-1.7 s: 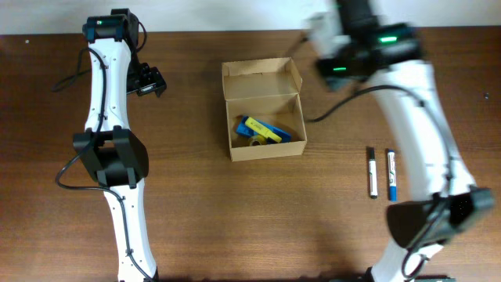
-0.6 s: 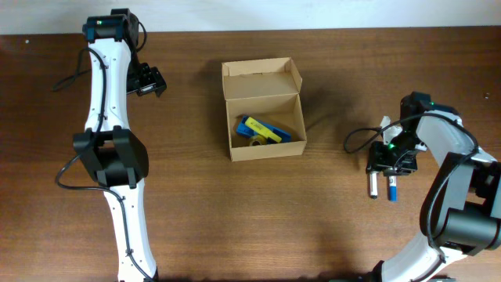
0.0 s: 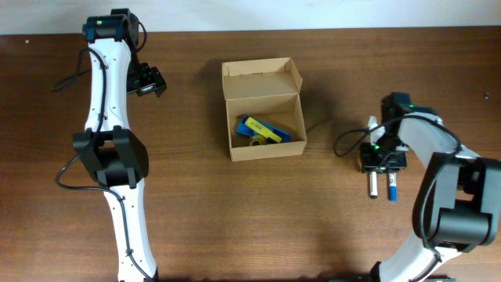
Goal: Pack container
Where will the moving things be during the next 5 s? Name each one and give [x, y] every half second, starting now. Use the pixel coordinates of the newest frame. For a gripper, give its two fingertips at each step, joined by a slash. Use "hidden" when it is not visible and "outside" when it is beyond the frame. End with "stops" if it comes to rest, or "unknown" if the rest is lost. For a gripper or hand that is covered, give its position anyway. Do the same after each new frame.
black-capped white marker: [373, 172] [369, 168] [365, 163] hidden hidden hidden [263, 128] [259, 131] [256, 132] stops
robot's right gripper: [364, 172]/[376, 172] [369, 173]/[374, 173] [368, 173]/[368, 173] [351, 98]/[351, 98] [268, 102]/[268, 101] [262, 118]/[262, 117] [262, 129]/[262, 129] [260, 136]/[262, 122] [273, 100]/[279, 84] [379, 128]/[399, 122] [378, 171]/[399, 172]

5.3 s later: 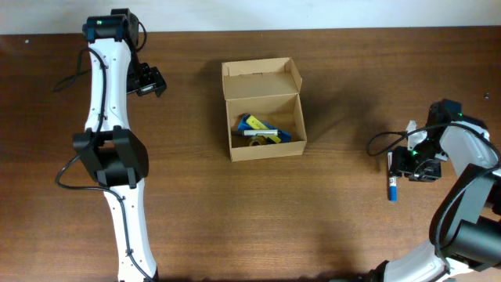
blue-capped white marker: [391, 175] [392, 175] [394, 175] hidden hidden hidden [268, 135] [265, 134] [262, 134] [258, 134] [257, 134]
robot's left gripper: [124, 110]/[158, 96] [124, 110]/[158, 96] [124, 110]/[158, 96] [124, 110]/[158, 96] [124, 110]/[158, 96] [124, 110]/[158, 96] [124, 110]/[158, 96] [124, 110]/[158, 96] [124, 110]/[158, 96] [139, 109]/[171, 93] [171, 97]/[177, 93]
robot's right gripper: [390, 175]/[408, 179] [387, 172]/[404, 174] [393, 179]/[394, 179] [378, 161]/[378, 161] [328, 87]/[328, 87] [275, 112]/[275, 112] [270, 128]/[270, 128] [263, 142]/[265, 133] [259, 130]/[267, 110] [278, 98]/[297, 72] [363, 64]/[363, 64]

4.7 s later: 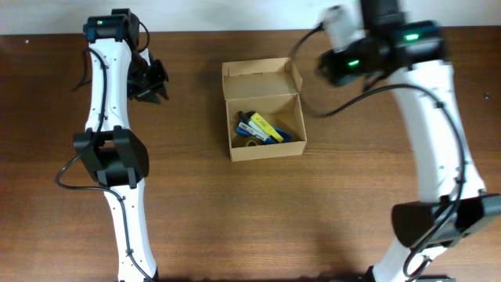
cardboard box with hinged lid: [264, 110] [264, 110] [264, 110] [264, 110] [264, 110] [263, 109] [262, 107] [263, 107] [264, 107] [265, 116] [265, 125]
robot's left gripper: [164, 100]/[169, 97] [181, 86]/[181, 86] [208, 73]/[208, 73] [222, 86]/[222, 86] [224, 87]/[224, 87] [233, 90]/[233, 90] [237, 77]/[237, 77] [239, 58]/[239, 58] [241, 43]/[241, 43] [252, 78]/[252, 78] [256, 69]/[256, 69]
robot's right gripper: [329, 67]/[342, 61] [348, 78]/[348, 78] [325, 90]/[325, 90] [319, 81]/[319, 81] [310, 92]/[310, 92] [296, 92]/[296, 92] [287, 68]/[287, 68] [286, 67]/[286, 67] [290, 58]/[290, 58] [296, 86]/[296, 86] [290, 99]/[290, 99]

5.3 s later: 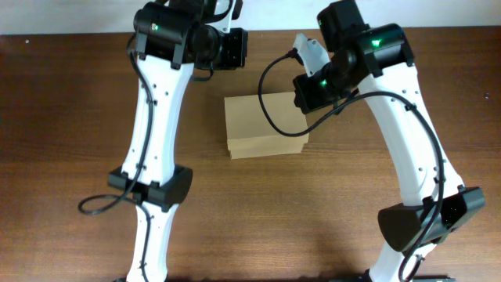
robot's left gripper: [242, 56]/[242, 56] [231, 107]/[231, 107] [230, 126]/[230, 126] [228, 126]/[228, 126] [141, 55]/[141, 55] [44, 44]/[99, 25] [46, 62]/[102, 43] stops
robot's right gripper: [297, 104]/[297, 104] [295, 121]/[295, 121] [293, 135]/[293, 135] [295, 133]/[295, 133] [347, 43]/[347, 43] outside outside outside [393, 16]/[457, 5] [397, 106]/[462, 91] [352, 177]/[394, 170]

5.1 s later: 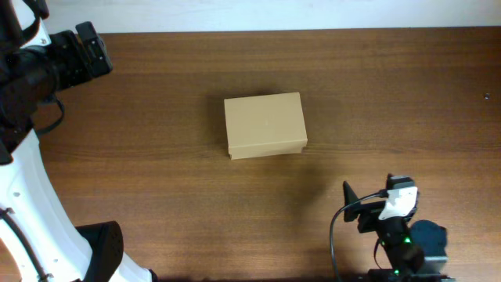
robot's left gripper: [47, 63]/[102, 43] [47, 63]/[102, 43] [47, 63]/[102, 43] [50, 72]/[105, 52] [42, 92]/[98, 74] [91, 149]/[138, 141] [107, 169]/[151, 162] [116, 175]/[157, 167] [120, 178]/[160, 171] stops
robot's right gripper: [345, 183]/[386, 177] [339, 190]/[377, 185] stops

